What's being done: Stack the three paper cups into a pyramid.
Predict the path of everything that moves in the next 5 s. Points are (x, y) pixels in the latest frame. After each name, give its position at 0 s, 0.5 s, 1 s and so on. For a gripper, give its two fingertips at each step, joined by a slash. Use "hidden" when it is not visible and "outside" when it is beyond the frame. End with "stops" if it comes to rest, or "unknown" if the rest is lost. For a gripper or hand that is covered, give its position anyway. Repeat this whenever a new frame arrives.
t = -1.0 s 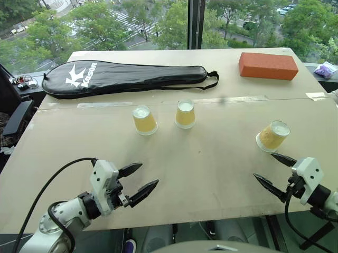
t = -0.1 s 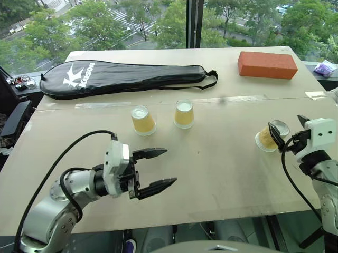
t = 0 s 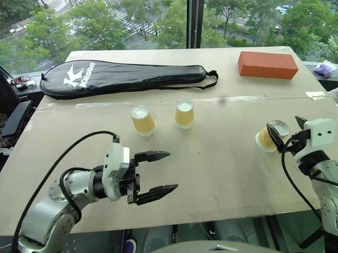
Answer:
yellow paper cup: (272, 136) (272, 136) (259, 133) (229, 134) (221, 139) (223, 140) stops
yellow paper cup: (185, 114) (185, 114) (185, 114) (185, 114) (185, 114) (185, 114) (186, 114) (190, 117) (192, 124) (193, 141) (199, 140)
left gripper: (171, 153)/(178, 185) (174, 155)/(181, 189) (168, 152)/(177, 182) (153, 162)/(164, 187) (150, 153)/(164, 175) (161, 125)/(178, 140) (176, 101)/(194, 112) (180, 103)/(197, 113) (184, 112)/(197, 123) (188, 129)/(198, 142) (194, 127)/(205, 141)
right gripper: (267, 123)/(295, 116) (265, 123)/(285, 119) (253, 122)/(268, 116) (220, 127)/(232, 116) (211, 130)/(223, 114) (221, 138)/(237, 116) (245, 155)/(260, 127) (263, 152)/(277, 122) (267, 144)/(279, 115) (262, 146)/(273, 117) (260, 149)/(272, 120)

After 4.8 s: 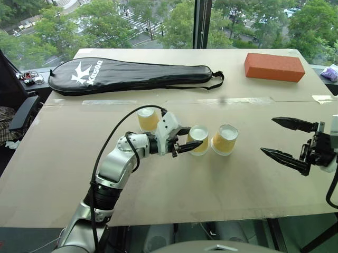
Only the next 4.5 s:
yellow paper cup: (145, 120) (145, 120) (145, 120) (147, 120) (158, 112) (188, 112) (214, 118) (221, 119) (223, 120) (225, 122)
left gripper: (193, 128)/(203, 141) (195, 126)/(207, 142) (145, 126)/(162, 137) (130, 119)/(148, 125) (150, 108)/(165, 113) (183, 108)/(194, 115) (212, 112)/(220, 123) (214, 115)/(222, 126) (189, 123)/(199, 136) (164, 132)/(176, 146)
right gripper: (260, 148)/(271, 119) (261, 150)/(273, 121) (256, 149)/(266, 120) (253, 149)/(262, 121) (255, 154)/(265, 125) (257, 159)/(269, 131) (258, 162)/(272, 135) (263, 162)/(278, 135) (270, 161)/(284, 135) (276, 160)/(290, 135)

